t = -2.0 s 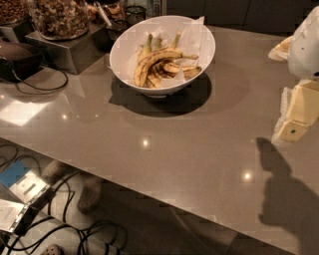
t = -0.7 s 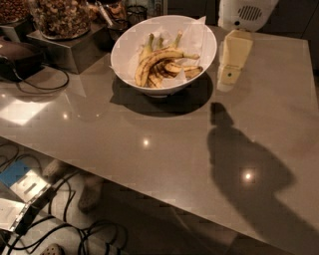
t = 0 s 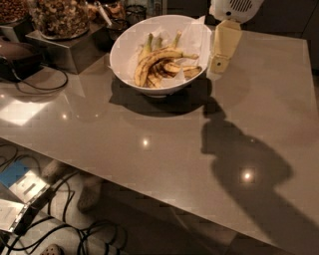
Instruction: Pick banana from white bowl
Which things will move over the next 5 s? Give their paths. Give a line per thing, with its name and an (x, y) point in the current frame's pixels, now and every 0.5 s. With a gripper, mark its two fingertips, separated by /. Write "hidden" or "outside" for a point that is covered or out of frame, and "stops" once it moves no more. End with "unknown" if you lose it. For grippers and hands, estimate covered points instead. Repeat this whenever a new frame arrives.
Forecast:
robot gripper: (214, 78)/(212, 14) (196, 61)/(197, 6) (186, 53)/(190, 3) (182, 50)/(186, 3) (177, 47)/(182, 2) (174, 50)/(178, 7) (170, 54)/(174, 13) (170, 56)/(174, 19) (169, 58)/(173, 22) (168, 61)/(172, 26) (167, 63)/(171, 29)

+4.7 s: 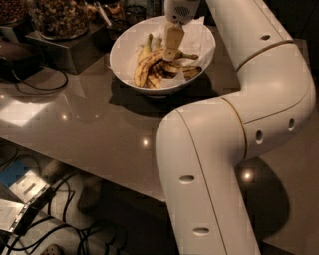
brown-spotted yellow banana: (159, 60) (159, 60) (159, 60) (159, 60) (158, 60) (157, 61) (156, 58) (157, 53) (162, 51) (162, 47) (167, 43)
robot gripper: (168, 61)/(172, 27) (167, 63)/(171, 30) (166, 66)/(169, 34) (165, 68)/(168, 38) (164, 68)/(166, 43) (163, 65)/(165, 49) (162, 61)/(164, 48) (163, 56)/(165, 42) (168, 51)/(169, 37) (168, 48)/(169, 33) (173, 45)/(174, 29)

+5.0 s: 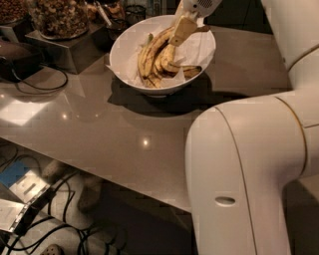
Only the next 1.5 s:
brown-spotted yellow banana: (167, 43) (167, 48) (173, 59) (173, 61)
robot gripper: (173, 45)/(174, 29) (173, 50)/(174, 35) (180, 61)/(178, 43) (180, 64)/(178, 45)

